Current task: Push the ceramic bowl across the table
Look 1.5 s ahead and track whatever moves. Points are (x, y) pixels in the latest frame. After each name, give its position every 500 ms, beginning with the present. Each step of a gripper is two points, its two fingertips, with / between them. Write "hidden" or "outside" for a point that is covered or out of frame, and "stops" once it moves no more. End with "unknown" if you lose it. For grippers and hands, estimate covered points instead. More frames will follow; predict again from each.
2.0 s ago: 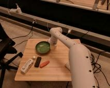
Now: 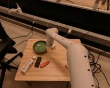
robot's right gripper: (50, 52)/(49, 49) (49, 51)/(48, 48) (50, 51)/(50, 50) (47, 52)/(47, 51)

